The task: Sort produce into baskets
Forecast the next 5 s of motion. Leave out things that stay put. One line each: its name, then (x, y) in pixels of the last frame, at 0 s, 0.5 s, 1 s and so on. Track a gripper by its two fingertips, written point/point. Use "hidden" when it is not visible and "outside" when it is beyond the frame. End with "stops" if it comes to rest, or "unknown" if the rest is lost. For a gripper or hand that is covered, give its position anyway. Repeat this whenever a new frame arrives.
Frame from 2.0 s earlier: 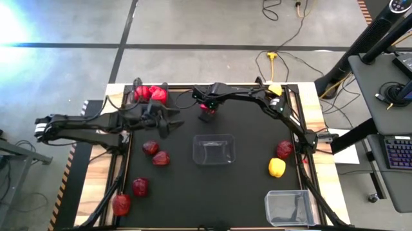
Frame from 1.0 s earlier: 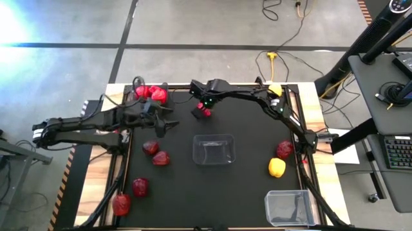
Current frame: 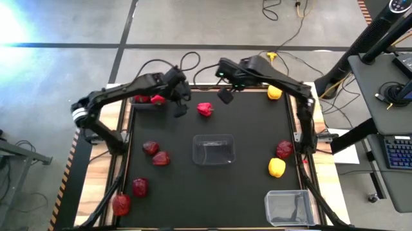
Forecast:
red bell pepper: (205, 109) (205, 109) (205, 109) (210, 112) (214, 117) (184, 104) (153, 90) (151, 93) (148, 95) (142, 98) (142, 98)
left gripper: (189, 94)/(187, 105) (197, 97)/(190, 107) (206, 104)/(198, 112) (212, 107)/(205, 116) (217, 113)/(210, 121) (188, 101)/(182, 110) (159, 89)/(153, 98) (156, 90)/(150, 100) (153, 92)/(146, 102) (148, 93)/(142, 104) (153, 94)/(147, 106)
right gripper: (229, 95)/(220, 86) (238, 109)/(232, 99) (239, 119)/(236, 107) (239, 119)/(236, 107) (238, 119)/(234, 107) (235, 116)/(231, 105) stops

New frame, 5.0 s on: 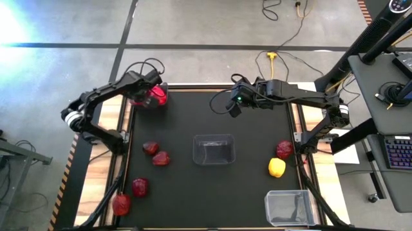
yellow bell pepper: hidden hidden hidden hidden hidden (274, 92) (270, 93) (261, 90) (227, 117) (213, 132) (204, 143)
left gripper: (153, 94)/(147, 106) (165, 89)/(160, 99) (185, 87)/(187, 94) (196, 102)/(197, 112) (202, 119)/(201, 130) (200, 117)/(199, 128) (195, 111)/(195, 122) (190, 107)/(189, 118) (190, 111)/(189, 123) (182, 106)/(179, 118) (177, 115)/(175, 128)
right gripper: (232, 114)/(228, 103) (232, 114)/(228, 103) (237, 117)/(232, 106) (256, 108)/(248, 98) (276, 101)/(265, 94) (279, 93)/(266, 91) (276, 92)/(263, 91) (267, 92)/(256, 87) (229, 123)/(224, 111) (216, 138)/(211, 125) (207, 150)/(202, 137)

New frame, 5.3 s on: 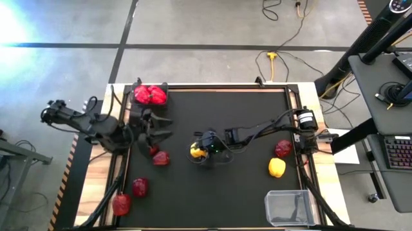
yellow bell pepper: (199, 150) (201, 151) (204, 151) (205, 151) (207, 151) (207, 151) (207, 151) (207, 151) (207, 151) (204, 152) (202, 152)
yellow bell pepper: (277, 167) (277, 167) (277, 167) (277, 167) (277, 167) (277, 167) (276, 168) (273, 162) (247, 155) (227, 148) (220, 145)
left gripper: (174, 121)/(173, 133) (176, 120)/(177, 131) (178, 118)/(182, 129) (179, 114)/(184, 125) (186, 112)/(191, 124) (197, 118)/(201, 132) (201, 124)/(205, 139) (199, 125)/(202, 139) (196, 123)/(198, 137) (188, 122)/(191, 136) (184, 119)/(184, 134)
right gripper: (202, 157)/(197, 144) (203, 158)/(198, 144) (204, 159)/(199, 144) (207, 149)/(202, 134) (242, 153)/(235, 140) (277, 166)/(265, 158) (283, 168)/(268, 164) (279, 163)/(265, 158) (250, 161)/(243, 150) (229, 155)/(223, 142) (225, 144)/(220, 133)

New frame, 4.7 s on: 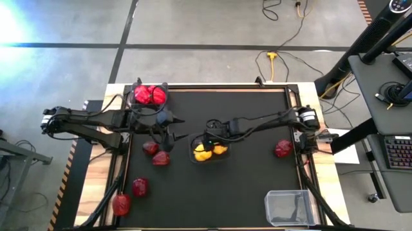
large dark red apple: (283, 148) (283, 148) (283, 148) (283, 148) (280, 148) (268, 151) (275, 185) (283, 208) hidden (278, 204) (278, 204)
left gripper: (185, 121)/(188, 135) (183, 117)/(182, 133) (192, 119)/(196, 133) (194, 122)/(199, 134) (194, 122)/(200, 133) (195, 120)/(200, 131) (195, 130)/(197, 142) (192, 145)/(190, 159) (185, 159)/(182, 175) (162, 150)/(157, 162) (161, 151)/(156, 164)
right gripper: (220, 152)/(215, 139) (228, 139)/(224, 128) (274, 150)/(268, 137) (286, 156)/(277, 142) (283, 154)/(276, 142) (271, 157)/(264, 145) (281, 190)/(269, 180) (289, 210)/(275, 202) (285, 209)/(271, 199) (275, 198)/(263, 188) (246, 181)/(237, 169)

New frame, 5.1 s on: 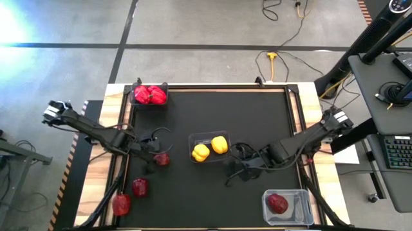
small red apple: (161, 158) (172, 169) (182, 179) (190, 186) (194, 189) (194, 190) (192, 189) (192, 187) hidden hidden hidden
red and yellow apple: (121, 204) (130, 208) (138, 211) (141, 212) (136, 208) stops
left gripper: (162, 151)/(157, 165) (174, 162)/(168, 175) (186, 173)/(180, 185) (195, 180)/(188, 192) (198, 182)/(192, 195) (188, 181)/(183, 194) (180, 179)/(176, 192) (183, 176)/(178, 189) (183, 171)/(178, 186) (178, 166)/(174, 182) (174, 164)/(170, 179)
right gripper: (239, 178)/(232, 165) (235, 179)/(227, 166) (230, 181)/(223, 166) (221, 185)/(215, 171) (209, 195)/(202, 180) (200, 197)/(194, 183) (196, 196)/(191, 182) (198, 193)/(193, 180) (205, 192)/(200, 179) (216, 193)/(210, 181) (253, 199)/(244, 189)

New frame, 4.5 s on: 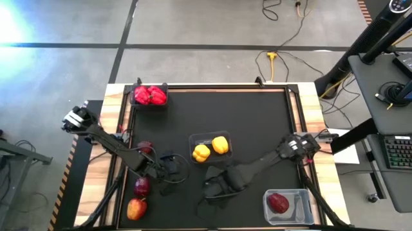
small dark red apple: (145, 148) (145, 148) (145, 148) (145, 148) (145, 148) (145, 148) (159, 139) (177, 128) (190, 121) (196, 118) (199, 117)
left gripper: (178, 166)/(174, 182) (174, 164)/(170, 179) (170, 162)/(165, 177) (165, 157)/(160, 172) (158, 150)/(153, 164) (152, 142)/(147, 156) (164, 133)/(159, 145) (182, 123)/(177, 135) (195, 116)/(189, 127) (201, 115)/(193, 124) (199, 110)/(191, 118)
right gripper: (216, 193)/(210, 181) (253, 199)/(244, 189) (290, 204)/(277, 198) (289, 200)/(277, 193) (263, 189)/(253, 178) (237, 177)/(230, 164) (231, 175)/(225, 161) (231, 176)/(224, 162) (229, 167)/(223, 154) (225, 146)/(220, 133) (220, 125)/(215, 114)

